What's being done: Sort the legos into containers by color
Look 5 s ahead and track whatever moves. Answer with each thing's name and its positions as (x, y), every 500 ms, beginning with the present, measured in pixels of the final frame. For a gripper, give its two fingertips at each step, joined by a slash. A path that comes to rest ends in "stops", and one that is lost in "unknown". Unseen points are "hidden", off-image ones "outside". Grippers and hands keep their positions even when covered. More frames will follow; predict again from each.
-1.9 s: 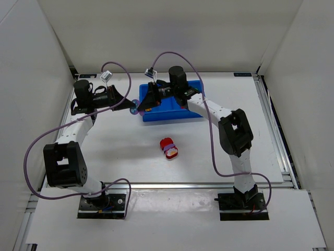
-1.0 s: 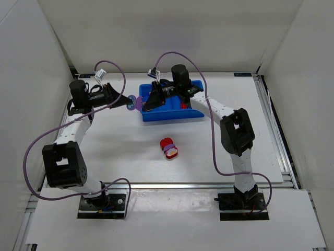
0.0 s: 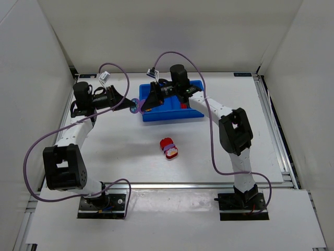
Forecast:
purple oval printed lego: (135, 106) (125, 102) (129, 87) (136, 79) (146, 80) (161, 86) (169, 93) stops
purple lego brick: (141, 106) (156, 105) (170, 92) hidden hidden (168, 101) stops
robot's left gripper: (135, 104)/(136, 104) (124, 100)/(126, 99) (127, 85)/(130, 84) (136, 75)/(140, 75) (140, 77)/(144, 76) (161, 85)/(166, 86) (166, 91)/(170, 91) (161, 89)/(171, 89) (134, 57)/(149, 59) (107, 101)/(122, 98) (102, 103)/(118, 102)
robot's right gripper: (141, 110)/(141, 110) (155, 108)/(155, 108) (168, 94)/(171, 93) (166, 102)/(170, 100) (163, 102)/(172, 96) (173, 88)/(183, 82) (192, 99)/(202, 94) (190, 107)/(199, 101) (173, 144)/(179, 133) (172, 148)/(181, 142) (163, 145)/(176, 137)

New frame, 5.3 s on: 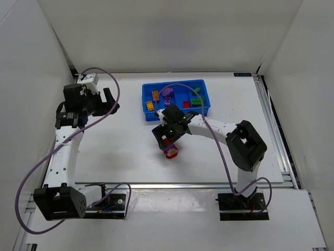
red flower-print lego: (171, 153) (171, 153) (172, 153) (168, 149) (160, 141) (158, 143) (158, 137) (152, 135) (151, 136) stops
purple curved lego: (169, 148) (169, 148) (170, 147) (166, 143) (158, 135) (156, 137) (156, 131) (151, 130) stops
red rectangular lego: (168, 145) (168, 145) (168, 144) (164, 140) (157, 132) (155, 134) (156, 127) (151, 126) stops
red rounded lego: (166, 141) (166, 141) (166, 141) (162, 137) (156, 129) (154, 131) (155, 125) (150, 123) stops
robot's left gripper: (102, 106)/(118, 105) (101, 110)/(117, 108) (101, 112)/(117, 110) (101, 112)/(117, 111) (113, 120)/(127, 125) (120, 127)/(128, 145) (133, 128)/(133, 145) (150, 130)/(146, 146) (155, 132)/(150, 145) (156, 132)/(150, 145) (155, 134)/(151, 142)
robot's right gripper: (160, 148)/(172, 139) (161, 150)/(173, 141) (160, 146)/(169, 140) (161, 147)/(170, 141) (151, 135)/(161, 130) (147, 136)/(156, 131) (147, 127)/(156, 125) (142, 126)/(151, 125) (139, 126)/(149, 126) stops

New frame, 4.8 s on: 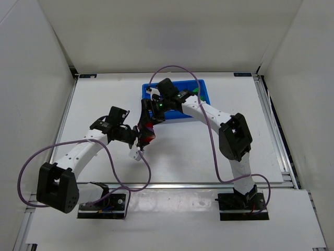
red flower-print lego: (148, 136) (150, 137) (153, 141) (151, 132) (159, 90) (172, 92) (182, 94) stops
purple curved lego: (149, 131) (149, 130) (151, 125) (168, 109) (188, 106) (206, 106) (219, 106) (216, 106) (212, 101) (201, 93) (199, 92)
red rectangular lego: (149, 127) (149, 126) (151, 121) (168, 105) (189, 102) (207, 102) (221, 101) (218, 101) (215, 98) (205, 91) (203, 90)
red rounded lego: (149, 124) (149, 123) (151, 118) (169, 103) (190, 98) (208, 97) (221, 97) (219, 97) (218, 95) (208, 89) (206, 88)
robot's left gripper: (154, 134)/(150, 143) (155, 136)/(152, 143) (159, 141)/(156, 148) (155, 130)/(154, 139) (160, 78)/(165, 83) (181, 80)/(185, 81) (182, 90)/(187, 92) (178, 90)/(189, 94) (178, 84)/(185, 84) (185, 91)/(190, 91) (187, 89)/(192, 90)
robot's right gripper: (139, 125)/(148, 126) (139, 125)/(148, 126) (143, 120)/(152, 122) (160, 104)/(170, 103) (187, 97)/(199, 95) (208, 100)/(221, 98) (212, 99)/(225, 97) (209, 99)/(222, 99) (208, 93)/(219, 97) (198, 84)/(208, 91) (197, 82)/(206, 90)

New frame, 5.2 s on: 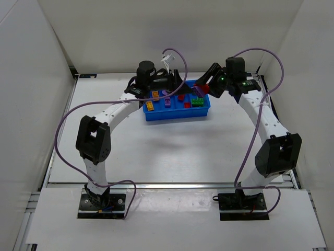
purple curved lego: (198, 92) (196, 91) (195, 92) (195, 97) (186, 103) (169, 95) (166, 96) (166, 97) (169, 107) stops
red rectangular lego: (202, 89) (200, 89) (199, 89) (199, 89) (201, 87) (203, 90) (201, 91) (201, 91) (200, 92) (197, 92) (193, 92)
red rounded lego: (205, 88) (203, 87) (201, 87) (202, 86) (204, 85) (206, 87) (204, 88) (203, 88) (202, 89) (200, 90) (198, 91)
robot's left gripper: (188, 90)/(194, 91) (189, 88)/(195, 90) (191, 90)/(196, 91) (193, 91)/(197, 92) (188, 107)/(192, 108) (161, 90)/(166, 90) (161, 96)/(166, 96) (162, 94)/(168, 95) (163, 95)/(173, 97) (178, 91)/(186, 94) (183, 90)/(191, 93)
robot's right gripper: (196, 82)/(205, 91) (193, 83)/(201, 91) (191, 83)/(199, 91) (192, 83)/(201, 91) (197, 78)/(206, 86) (200, 84)/(210, 89) (194, 86)/(206, 89) (194, 86)/(205, 89) (194, 86)/(205, 90) (193, 87)/(199, 97) (193, 85)/(198, 97)

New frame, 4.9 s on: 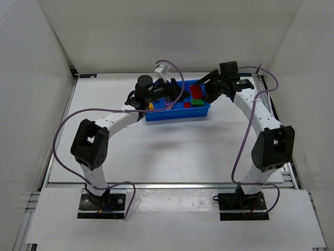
red rectangular lego: (194, 92) (193, 92) (192, 91) (192, 91) (191, 91) (190, 90) (186, 94) (178, 100) (175, 99) stops
red rounded lego: (198, 92) (197, 91) (197, 91) (196, 90) (195, 90) (194, 90) (190, 94) (182, 101) (179, 99) stops
robot's left gripper: (182, 91)/(190, 94) (186, 89)/(195, 92) (188, 88)/(195, 90) (189, 88)/(196, 90) (190, 88)/(194, 89) (189, 88)/(193, 89) (186, 92)/(190, 93) (177, 99)/(179, 98) (176, 98)/(176, 97) stops
robot's right gripper: (193, 85)/(198, 97) (192, 85)/(197, 97) (190, 84)/(195, 96) (189, 84)/(194, 96) (189, 84)/(194, 96) (186, 80)/(194, 95) (189, 75)/(195, 90) (207, 78)/(210, 81) (182, 109)/(180, 105) (186, 103)/(183, 101) (182, 101)/(182, 100)

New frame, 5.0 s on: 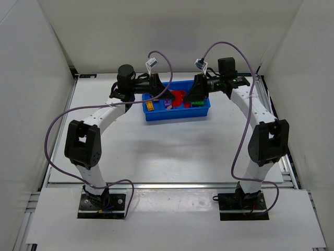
red rectangular lego: (175, 98) (177, 99) (176, 98) (172, 94) (169, 90) (167, 85) (168, 78) (170, 79) (177, 85) (183, 93) (182, 97)
robot's left gripper: (175, 97)/(176, 97) (179, 97)/(180, 98) (177, 97)/(177, 98) (155, 84)/(158, 84) (162, 80)/(167, 80) (167, 79)/(171, 79) (167, 77)/(171, 77) (166, 74)/(170, 75) (179, 85)/(183, 86) (182, 91)/(186, 92) (177, 88)/(188, 89)
robot's right gripper: (182, 101)/(182, 100) (179, 99)/(178, 98) (179, 100)/(178, 99) (192, 94)/(193, 94) (180, 99)/(183, 96) (182, 99)/(186, 96) (180, 100)/(184, 97) (178, 100)/(187, 94) (205, 79)/(218, 72) (209, 85)/(222, 80) (208, 87)/(220, 83)

